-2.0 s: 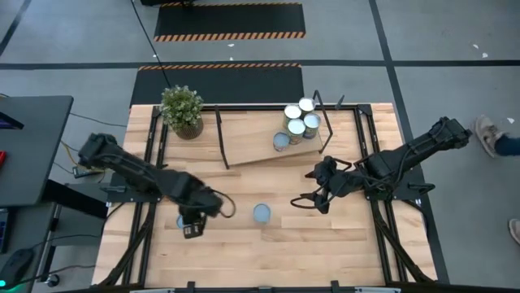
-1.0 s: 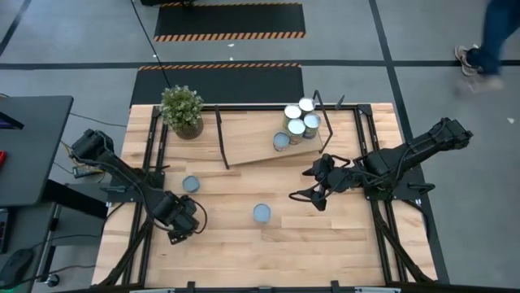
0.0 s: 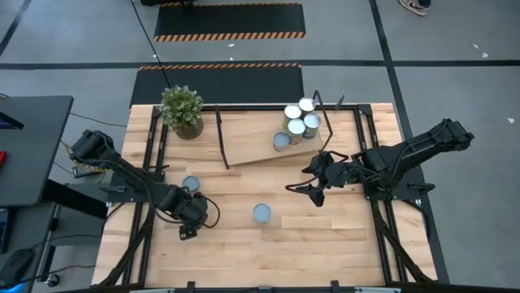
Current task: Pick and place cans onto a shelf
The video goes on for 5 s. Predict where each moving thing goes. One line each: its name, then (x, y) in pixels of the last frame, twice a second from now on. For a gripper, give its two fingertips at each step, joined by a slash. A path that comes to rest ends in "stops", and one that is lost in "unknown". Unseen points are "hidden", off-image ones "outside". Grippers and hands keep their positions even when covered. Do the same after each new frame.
small can with blue-grey lid: hidden (225, 192) (249, 151) (261, 134) (269, 125) (273, 122) (276, 123) (278, 124) stops
robot's left gripper: (190, 210)/(193, 226) (220, 194)/(226, 207) (247, 143)/(255, 154) (258, 116)/(265, 127) (267, 111)/(272, 122) (272, 117)/(275, 129) (273, 116)/(276, 129) (273, 116)/(276, 129) (274, 116)/(277, 130) stops
robot's right gripper: (296, 189)/(302, 172) (297, 188)/(302, 171) (297, 188)/(302, 170) (294, 179)/(301, 164) (294, 173)/(302, 160) stops

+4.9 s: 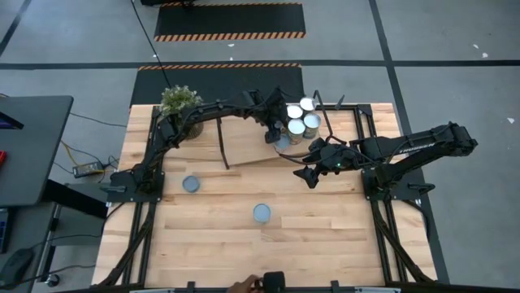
small can with blue-grey lid: (279, 125) (279, 125) (278, 126) (278, 126) (278, 126) hidden hidden (264, 122) (266, 122) (269, 123) (272, 123)
robot's left gripper: (276, 118)/(279, 132) (271, 114)/(274, 128) (270, 117)/(273, 131) (268, 115)/(272, 132) (268, 113)/(271, 132) (268, 117)/(270, 136) (253, 111)/(257, 130) (256, 111)/(264, 129) (239, 89)/(251, 102) (243, 106)/(255, 119) (251, 100)/(261, 116)
robot's right gripper: (293, 173)/(303, 161) (293, 173)/(303, 161) (293, 173)/(303, 161) (293, 173)/(302, 161) (293, 172)/(302, 160) (292, 171)/(302, 159) (293, 172)/(302, 160) (305, 164)/(313, 152) stops

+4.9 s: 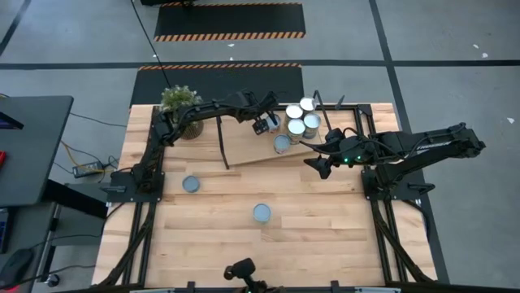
robot's left gripper: (249, 103)/(259, 119) (256, 102)/(267, 116) (258, 103)/(268, 118) (260, 130)/(265, 147) (266, 129)/(272, 147) (268, 131)/(274, 150) (270, 126)/(278, 144) (269, 134)/(276, 153) (251, 162)/(262, 179) (224, 184)/(236, 203) (234, 207)/(239, 225)
robot's right gripper: (304, 161)/(313, 150) (303, 160)/(312, 150) (303, 160)/(312, 150) (304, 161)/(313, 150) (304, 162)/(313, 150) (303, 161)/(312, 150) (303, 161)/(312, 150) (306, 155)/(314, 143) (307, 164)/(314, 150) (304, 175)/(309, 160) (302, 176)/(307, 161)

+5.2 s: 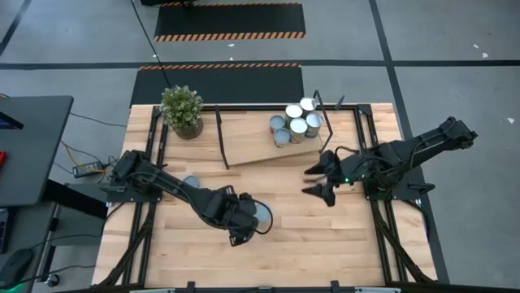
small can with blue-grey lid: (262, 213) (262, 213) (262, 213) (262, 213) (262, 213) (262, 213) hidden hidden hidden (267, 166) (269, 149)
robot's left gripper: (237, 209)/(242, 225) (229, 210)/(233, 220) (218, 205)/(219, 212) (208, 194)/(209, 198) (204, 194)/(205, 196) (198, 193)/(199, 195) stops
robot's right gripper: (302, 188)/(305, 172) (289, 211)/(289, 193) (267, 211)/(268, 191) (261, 217)/(261, 195) (261, 221)/(259, 198) (255, 223)/(250, 200) (262, 224)/(256, 203) (259, 206)/(263, 192) (255, 188)/(266, 178) (257, 171)/(267, 160) (258, 153)/(268, 142)

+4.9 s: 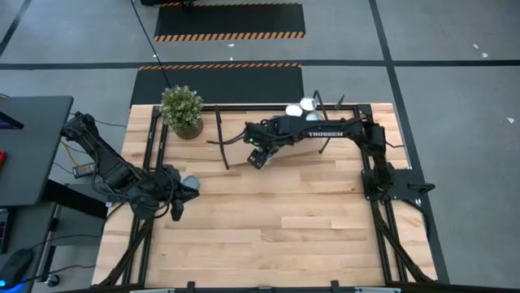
small can with blue-grey lid: (191, 185) (191, 185) (191, 185) (191, 185) (191, 185) (191, 185) (191, 185) hidden hidden (197, 188) (203, 193)
robot's left gripper: (198, 192)/(199, 194) (199, 193)/(200, 195) (199, 191)/(200, 193) (199, 191)/(200, 193) (200, 192)/(200, 194) (194, 201)/(195, 206) (183, 191)/(190, 204) (185, 180)/(194, 192) (186, 179)/(194, 191) (187, 181)/(196, 192) (198, 187)/(203, 196)
robot's right gripper: (258, 156)/(268, 145) (258, 145)/(268, 134) (260, 147)/(268, 136) (258, 146)/(268, 132) (259, 142)/(270, 128) (249, 146)/(259, 128) (265, 181)/(270, 160) (267, 187)/(273, 165) (272, 186)/(279, 164) stops

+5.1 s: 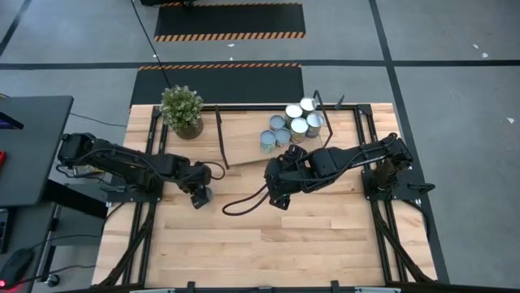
small can with blue-grey lid: (205, 195) (210, 202) (214, 207) (214, 207) (214, 207) hidden (233, 199) (252, 186) hidden (255, 147) (257, 148)
robot's left gripper: (199, 188)/(204, 197) (216, 200)/(219, 210) (194, 204)/(197, 219) (202, 205)/(207, 223) (211, 200)/(219, 217) (212, 200)/(218, 215) (228, 200)/(234, 212) (248, 180)/(255, 193) (251, 156)/(259, 168) (250, 142)/(255, 155) (251, 144)/(256, 157)
robot's right gripper: (271, 188)/(279, 165) (269, 188)/(278, 166) (269, 187)/(277, 165) (267, 187)/(276, 165) (267, 188)/(275, 166) (267, 188)/(275, 165) (282, 183)/(288, 161) (289, 174)/(295, 152) (306, 169)/(313, 147) (307, 158)/(318, 137) (303, 150)/(315, 131)

